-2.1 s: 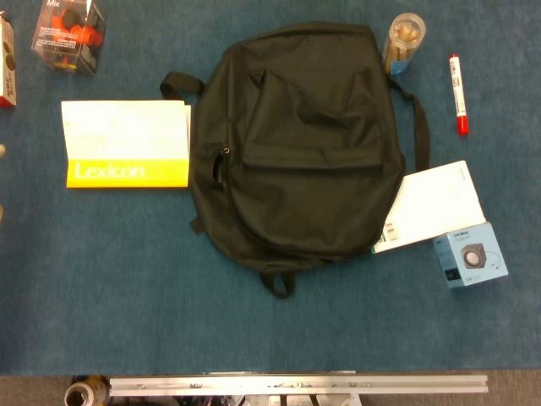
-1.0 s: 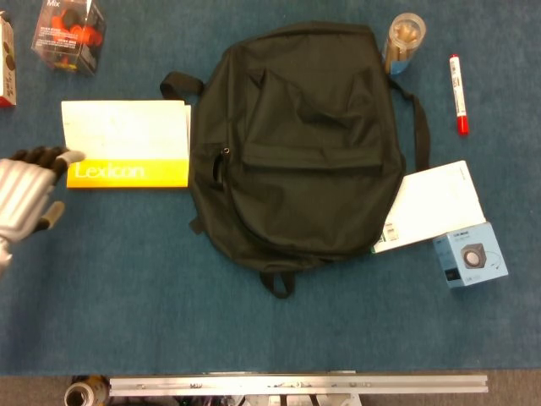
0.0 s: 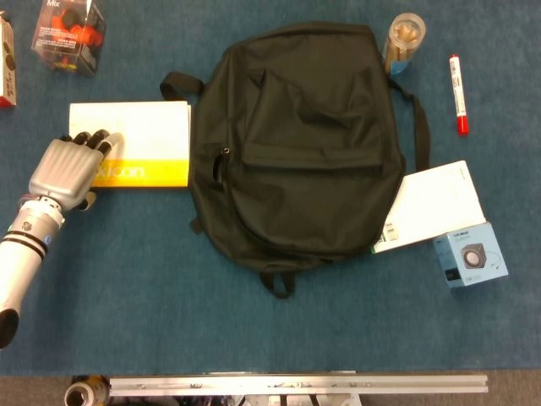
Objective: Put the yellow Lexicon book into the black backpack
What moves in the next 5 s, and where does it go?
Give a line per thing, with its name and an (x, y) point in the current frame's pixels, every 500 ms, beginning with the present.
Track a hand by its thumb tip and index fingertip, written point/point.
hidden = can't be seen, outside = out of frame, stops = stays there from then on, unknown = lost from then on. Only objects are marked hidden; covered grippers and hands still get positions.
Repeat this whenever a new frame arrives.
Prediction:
yellow and white Lexicon book: (128, 145) (129, 145) (130, 138) (130, 127) (131, 118) (130, 113) (129, 109) (127, 109) (118, 120) (103, 145) (92, 164)
left robot hand: (93, 195)/(119, 138) (95, 190)/(115, 137) (98, 181)/(116, 133) (103, 165)/(117, 126) (104, 143)/(111, 120) (102, 138)/(107, 126) (103, 138)/(108, 131) (104, 138)/(107, 133) (87, 152)/(89, 146) (57, 176)/(59, 169) (45, 195)/(48, 189)
right robot hand: outside outside outside outside outside outside outside outside outside (509, 201)/(505, 169) (419, 237)/(402, 199)

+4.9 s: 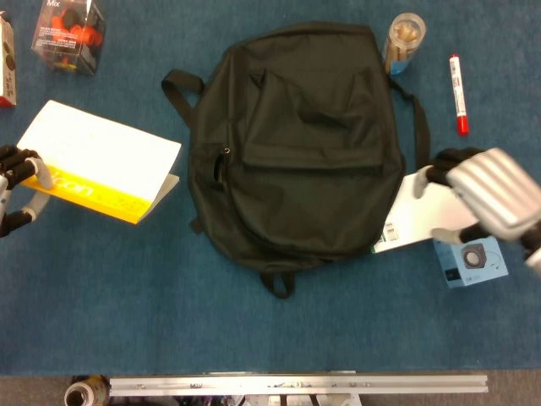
yellow and white Lexicon book: (94, 162) (85, 172) (81, 177) (79, 177) (77, 176) (81, 177) (106, 196) (177, 236) (232, 247) (252, 221) (258, 192)
black backpack: (295, 148) (295, 148) (295, 148) (295, 148) (295, 148) (295, 148) (294, 148) (288, 147) (277, 146) (261, 150) (255, 151)
left robot hand: (46, 193)/(49, 187) (40, 205)/(42, 199) (35, 210)/(38, 204) (32, 210)/(36, 204) (31, 209)/(33, 204) (33, 209)/(36, 203) (52, 220)/(56, 214) (115, 244)/(123, 239) (173, 246)/(179, 241) (199, 222)/(204, 217) (208, 200)/(212, 195)
right robot hand: (434, 233)/(418, 195) (361, 250)/(337, 215) (331, 255)/(305, 222) (322, 259)/(297, 224) (320, 238)/(299, 207) (315, 183)/(303, 173) (305, 137)/(295, 125) (280, 116)/(269, 104) (261, 112)/(250, 99) (253, 112)/(242, 97) (252, 108)/(240, 93)

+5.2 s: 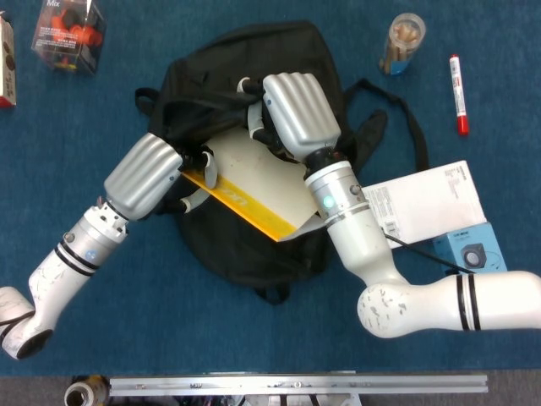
yellow and white Lexicon book: (256, 180) (228, 167) (237, 166) (247, 164) (256, 158) (250, 160) (249, 172) (247, 176) (244, 176) (244, 176) hidden
left robot hand: (207, 192)/(211, 186) (177, 175)/(181, 170) (190, 182)/(194, 176) (205, 184)/(210, 178) (218, 178)/(223, 172) (211, 175)/(221, 157) (201, 186)/(219, 131) (182, 199)/(203, 132) (139, 204)/(160, 135) (96, 193)/(106, 120) (82, 190)/(88, 117)
right robot hand: (253, 105)/(241, 91) (251, 104)/(239, 90) (252, 99)/(241, 84) (252, 93)/(242, 79) (249, 94)/(239, 79) (249, 93)/(240, 78) (254, 90)/(244, 75) (258, 92)/(247, 77) (256, 122)/(242, 100) (275, 156)/(255, 111) (320, 144)/(298, 79)

